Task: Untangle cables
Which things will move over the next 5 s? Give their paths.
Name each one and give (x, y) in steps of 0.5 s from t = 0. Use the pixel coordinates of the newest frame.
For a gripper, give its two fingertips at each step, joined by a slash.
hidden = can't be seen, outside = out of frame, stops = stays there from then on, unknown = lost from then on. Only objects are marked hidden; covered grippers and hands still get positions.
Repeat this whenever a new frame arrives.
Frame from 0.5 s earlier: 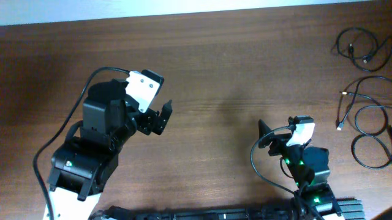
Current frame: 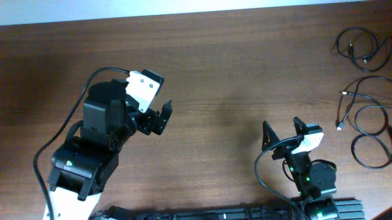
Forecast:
robot's left gripper: (135, 83)/(170, 102) (135, 83)/(170, 102) (135, 83)/(170, 102) (135, 83)/(170, 102) (135, 83)/(170, 102) (135, 83)/(170, 102) (126, 95)/(161, 112) (113, 114)/(147, 121) (104, 130)/(137, 129) (101, 131)/(133, 129) (101, 131)/(134, 129)
robot's right gripper: (265, 122)/(293, 118) (271, 120)/(301, 117) (276, 119)/(309, 116) stops

